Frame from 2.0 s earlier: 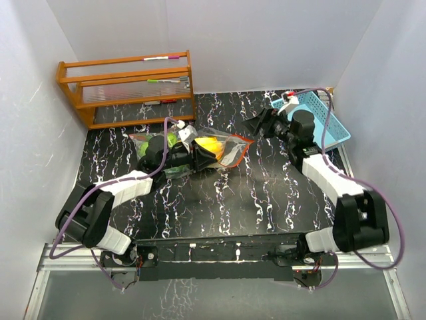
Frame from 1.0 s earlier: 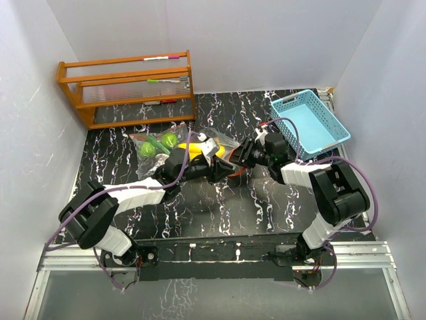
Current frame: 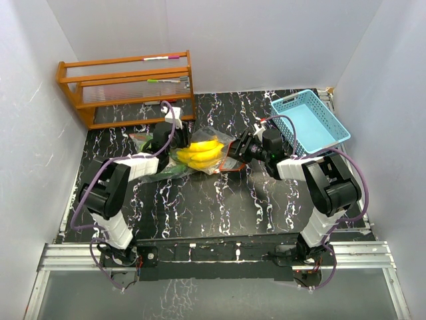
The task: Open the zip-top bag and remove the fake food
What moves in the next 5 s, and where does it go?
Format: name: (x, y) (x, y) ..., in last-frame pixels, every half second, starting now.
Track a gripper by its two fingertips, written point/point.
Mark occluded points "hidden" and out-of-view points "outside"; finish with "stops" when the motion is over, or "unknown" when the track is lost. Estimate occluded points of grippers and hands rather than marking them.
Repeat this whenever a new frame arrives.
clear zip-top bag with orange zipper: (207, 151) (210, 154) (212, 156) (228, 154) (236, 154) (230, 163) (229, 162) (211, 150) (195, 139) (200, 141) (208, 146)
yellow banana bunch: (200, 153) (206, 158) (209, 158) (229, 153) (237, 153) (228, 163) (226, 163) (213, 150) (202, 138) (206, 141) (211, 145)
red grape bunch: hidden hidden hidden (216, 159) (218, 160) (216, 170) (214, 170) (201, 164) (190, 158) (192, 161) (197, 165)
black grape bunch: hidden (203, 143) (203, 144) (218, 142) (225, 143) (215, 153) (213, 153) (195, 148) (179, 143) (184, 145) (191, 150)
clear bag of green vegetables: (162, 155) (163, 155) (164, 155) (165, 156) (166, 156) (166, 156) (165, 156) (159, 157) (154, 159) stops
robot's left gripper: (185, 133)/(191, 134) (198, 144)/(203, 145) (200, 148)/(201, 148) (197, 148)/(197, 148) (193, 145)/(206, 143) (210, 149)/(217, 149) (210, 149)/(210, 149) (181, 135)/(181, 135) (170, 137)/(170, 137) (177, 142)/(177, 142) (181, 147)/(182, 147)
robot's right gripper: (222, 149)/(227, 154) (221, 151)/(228, 157) (223, 156)/(225, 158) (241, 150)/(246, 152) (249, 151)/(253, 152) (239, 159)/(242, 159) (238, 158)/(241, 159) (253, 145)/(254, 146) (247, 133)/(250, 135) (236, 124)/(236, 125) (221, 128)/(222, 128)

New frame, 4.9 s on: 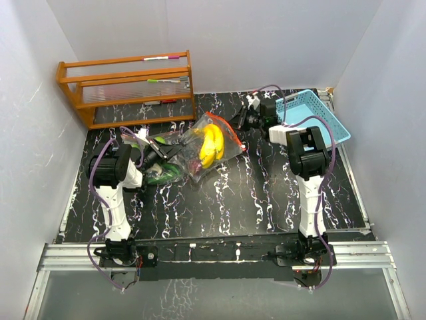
clear zip-top bag with orange zipper: (208, 145) (209, 149) (209, 152) (210, 156) (212, 159) (214, 159) stops
yellow banana bunch: (211, 145) (212, 150) (211, 155) (209, 159) (214, 163) (241, 145) (270, 125) (288, 121) (302, 119) (310, 125) (313, 127)
red grape bunch: (197, 165) (197, 168) (197, 171) (196, 173) (196, 176) (199, 175) (203, 174) stops
black grape bunch: (191, 150) (192, 153) (192, 154) (193, 156) (196, 158) stops
robot's left gripper: (181, 147)/(181, 147) (183, 149)/(183, 148) (185, 150)/(185, 150) (186, 151)/(186, 151) (187, 155)/(187, 155) (187, 157)/(187, 157) stops
robot's right gripper: (224, 125)/(225, 125) (219, 134)/(223, 136) (213, 135)/(220, 136) (214, 146)/(218, 147) (222, 151)/(226, 152) (249, 137)/(253, 139) (284, 118)/(289, 122) (321, 107)/(324, 113) (330, 105)/(334, 112) (306, 101)/(313, 108) (293, 123)/(296, 126)

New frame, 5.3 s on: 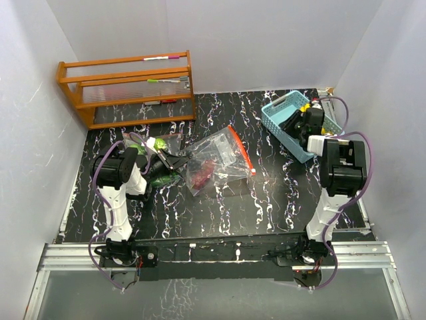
clear zip-top bag with orange zipper: (216, 159) (216, 159) (217, 160) (216, 160) (210, 156) (206, 157) (205, 160) (204, 162) (206, 162) (211, 161) (213, 161)
yellow banana bunch: (313, 122) (305, 128) stops
red grape bunch: (203, 174) (203, 174) (203, 174) (202, 174) (200, 169) (199, 169) (198, 172) (198, 173) (211, 165) (235, 150) (257, 129)
black grape bunch: (197, 159) (197, 159) (197, 159) (197, 157) (196, 149) (197, 147) (198, 152) (198, 154) (198, 156) (198, 159) (198, 161)
robot's left gripper: (188, 159)/(188, 159) (188, 159)/(188, 159) (187, 160)/(188, 160) (188, 160)/(188, 160) (190, 142)/(191, 142) (193, 151)/(193, 151) (192, 152)/(192, 152) (191, 152)/(192, 152) stops
robot's right gripper: (280, 125)/(284, 127) (271, 108)/(275, 110) (240, 145)/(243, 145) (234, 149)/(236, 149) (223, 164)/(225, 164) (219, 162)/(223, 162) (210, 167)/(218, 163) (212, 166)/(214, 164) (223, 159)/(225, 159) (244, 140)/(246, 140) (267, 128)/(269, 129)

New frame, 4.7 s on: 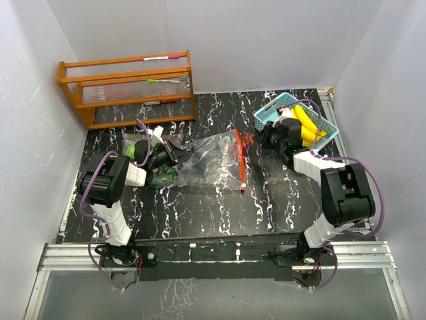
red grape bunch: (246, 141) (263, 121) hidden hidden hidden (278, 128) stops
robot's left gripper: (191, 154)/(192, 154) (191, 156)/(191, 156) (191, 156)/(191, 156) (191, 156)/(192, 156) (191, 156)/(192, 156) (191, 156)/(192, 156) (191, 156)/(192, 156) (191, 157)/(192, 157) (191, 159)/(191, 159) (192, 161)/(192, 160) (195, 162)/(196, 162)
robot's right gripper: (255, 137)/(257, 138) (273, 117)/(276, 118) (291, 98)/(293, 99) (274, 110)/(288, 114) (254, 141)/(256, 141) (234, 153)/(236, 153) (223, 152)/(225, 152) (224, 159)/(226, 159) (215, 164)/(217, 164) (206, 162)/(208, 162) (204, 167)/(209, 166)

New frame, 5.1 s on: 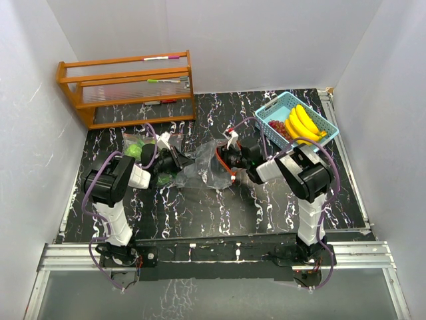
clear zip-top bag with orange zipper: (206, 165) (201, 166) (202, 166) (209, 167) (214, 166) (208, 168) (199, 169) (198, 168) (202, 166) (210, 163) (212, 160)
black grape bunch: (201, 165) (200, 165) (201, 165) (204, 167) (206, 167) (203, 168) (199, 166) (200, 165) (204, 163) (210, 160) (213, 156)
robot's right gripper: (203, 167)/(209, 165) (194, 168)/(204, 163) (198, 166)/(202, 163) (209, 162)/(212, 161) (227, 155)/(228, 155) (209, 169)/(217, 165) (193, 173)/(203, 166) (197, 168)/(201, 166) (206, 164)/(210, 163) (213, 162)/(216, 161) (213, 163)/(216, 162)

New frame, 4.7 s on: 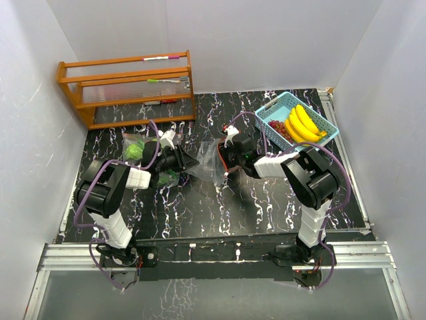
clear zip-top bag with orange zipper: (211, 162) (212, 159) (214, 156) (212, 152) (211, 154) (212, 157) (212, 158) (211, 157) (207, 147) (191, 140) (175, 134)
black grape bunch: (212, 159) (214, 154) (218, 148) (234, 138) (240, 133) (253, 120) (265, 114) (272, 114) stops
robot's left gripper: (197, 162)/(199, 162) (195, 161)/(195, 161) (190, 158)/(190, 157) (187, 159)/(187, 159) (183, 158)/(183, 158) (182, 156)/(182, 156) (182, 158)/(182, 158) (182, 158)/(183, 157) (178, 143)/(179, 143) (132, 133)/(137, 129) (120, 155)/(135, 140)
robot's right gripper: (213, 162)/(216, 161) (215, 161)/(217, 160) (221, 150)/(224, 149) (230, 140)/(233, 139) (237, 139)/(240, 138) (250, 122)/(253, 122) (265, 105)/(272, 106) (258, 114)/(276, 117) (239, 136)/(255, 136) (234, 140)/(248, 140) (203, 160)/(216, 157)

